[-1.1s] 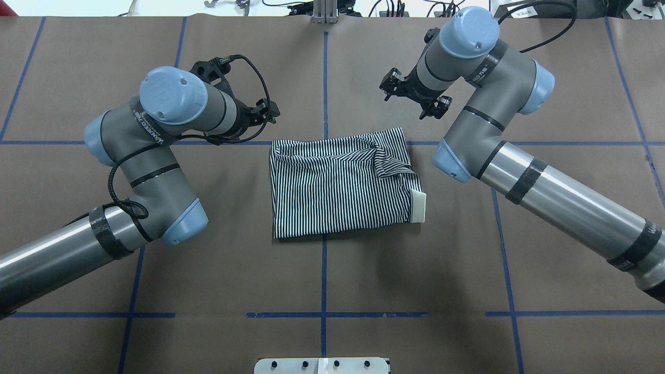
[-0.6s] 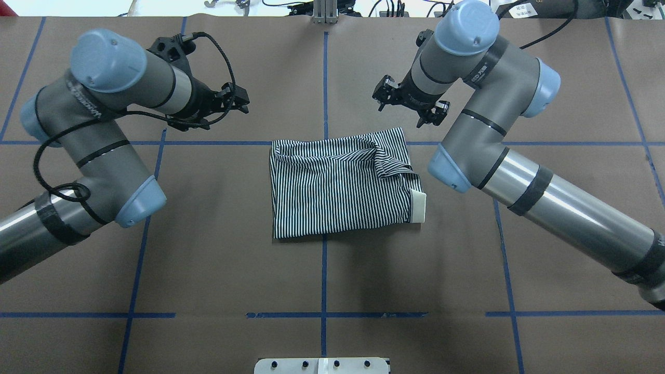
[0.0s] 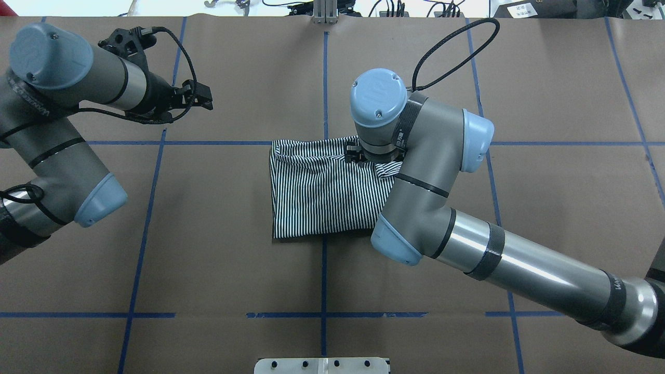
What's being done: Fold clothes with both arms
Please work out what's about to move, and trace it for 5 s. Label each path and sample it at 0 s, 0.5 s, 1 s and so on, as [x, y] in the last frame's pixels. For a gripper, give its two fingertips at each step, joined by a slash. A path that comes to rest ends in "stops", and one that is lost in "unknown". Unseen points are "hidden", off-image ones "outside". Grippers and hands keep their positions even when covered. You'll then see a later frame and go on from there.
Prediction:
robot's left gripper: [173, 118]/[210, 106] [173, 118]/[209, 106] [172, 117]/[209, 104] [173, 116]/[210, 103] [169, 113]/[206, 100] [127, 86]/[168, 78] outside/[14, 65] outside outside outside outside
robot's right gripper: [364, 163]/[403, 162] [372, 169]/[408, 162] [388, 158]/[423, 148] [422, 119]/[457, 106] [448, 91]/[486, 82] [519, 83]/[558, 82] [627, 108]/outside outside outside outside outside

